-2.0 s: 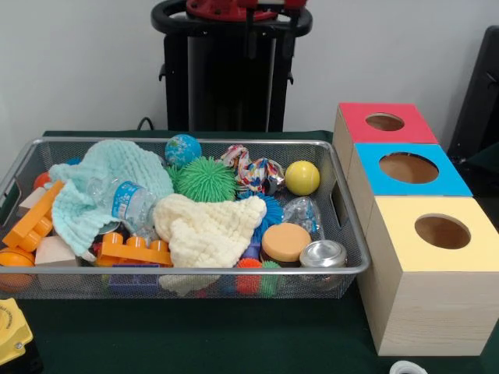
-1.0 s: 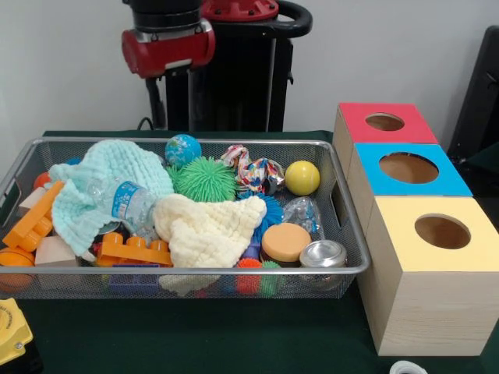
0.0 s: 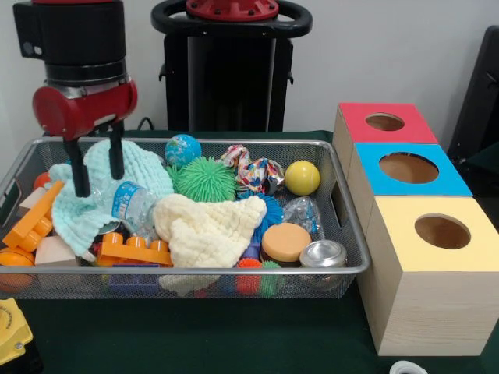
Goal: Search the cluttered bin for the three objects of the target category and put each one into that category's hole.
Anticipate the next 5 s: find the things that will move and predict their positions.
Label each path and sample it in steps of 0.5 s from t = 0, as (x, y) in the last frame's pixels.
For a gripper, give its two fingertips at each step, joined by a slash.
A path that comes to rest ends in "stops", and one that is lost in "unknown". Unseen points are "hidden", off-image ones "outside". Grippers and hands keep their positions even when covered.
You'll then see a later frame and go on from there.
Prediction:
gripper: (116, 182)/(92, 196) (102, 211)/(79, 227) (94, 201)/(72, 218) (97, 169)/(78, 185) (119, 156)/(103, 172) (132, 152)/(118, 167) (134, 159)/(119, 173) (147, 174)/(134, 187) (145, 177)/(131, 191) (138, 193)/(123, 207) (152, 209)/(137, 224)

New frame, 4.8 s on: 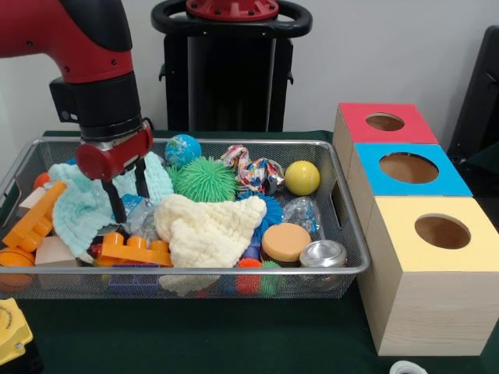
clear plastic bottle with blue label: (129, 208) (137, 210) (129, 204) (116, 173) (140, 120) (239, 95) (346, 87) (412, 86) (406, 107) (393, 127) (373, 132)
gripper: (143, 205)/(128, 220) (157, 214)/(148, 224) (153, 214)/(147, 220) (130, 182)/(124, 187) (141, 124)/(135, 127) (268, 96)/(266, 99) (380, 88)/(380, 90) (434, 90)/(434, 91) (446, 113)/(444, 114) (411, 134)/(408, 134) (381, 141)/(378, 142)

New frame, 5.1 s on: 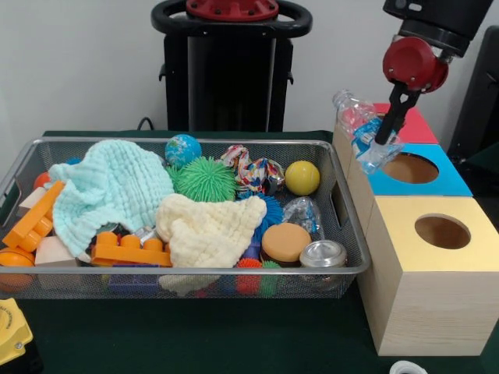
clear plastic bottle with blue label: (369, 132) (401, 127) (406, 127) (388, 130) (388, 133) (390, 135) (399, 136) hidden hidden hidden hidden
gripper: (387, 141)/(384, 142) (422, 132)/(420, 133) (425, 134)/(423, 135) (402, 140)/(399, 141) (402, 144)/(399, 144) (403, 144)/(400, 144) (415, 148)/(412, 148) (437, 152)/(429, 153) (437, 138)/(427, 138) (359, 154)/(335, 153) (303, 192)/(275, 194)

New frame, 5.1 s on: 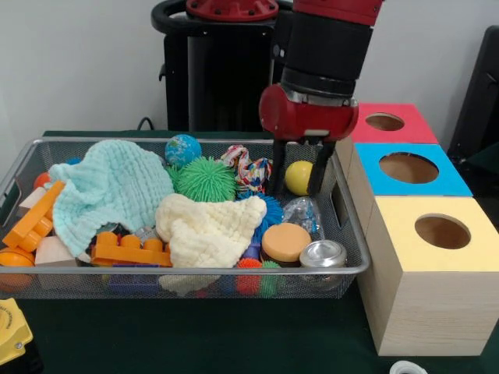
gripper: (303, 192)/(275, 194) (339, 215)/(321, 226) (346, 194)/(341, 210) (331, 177)/(334, 194) (307, 183)/(313, 200) (289, 188)/(297, 204) (293, 175)/(302, 191) (303, 175)/(314, 190) (316, 174)/(328, 188) (317, 180)/(330, 194) (319, 191)/(333, 203)

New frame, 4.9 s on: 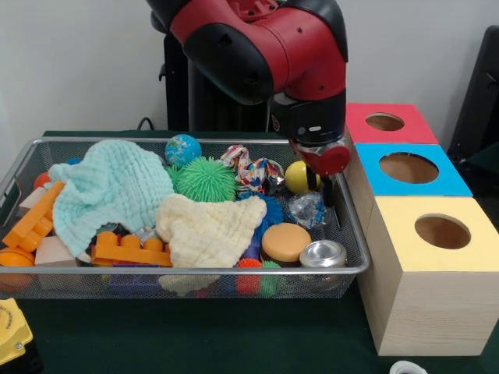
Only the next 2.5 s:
crushed clear plastic bottle: (307, 210) (296, 208) (290, 214) (285, 212) (271, 205) (257, 198)
cream knitted cloth: (208, 236) (208, 236) (204, 236) (202, 237) (200, 237) (197, 238)
blue spiky ball: (258, 216) (258, 216) (252, 217) (249, 218) (244, 219) (237, 220)
crumpled multicolored wrapper: (253, 171) (253, 171) (253, 171) (252, 171) (246, 170) (239, 168)
gripper: (318, 189)/(332, 201) (316, 200)/(331, 212) (314, 216)/(328, 227) (310, 222)/(325, 235) (273, 205)/(286, 220) (265, 201)/(278, 217)

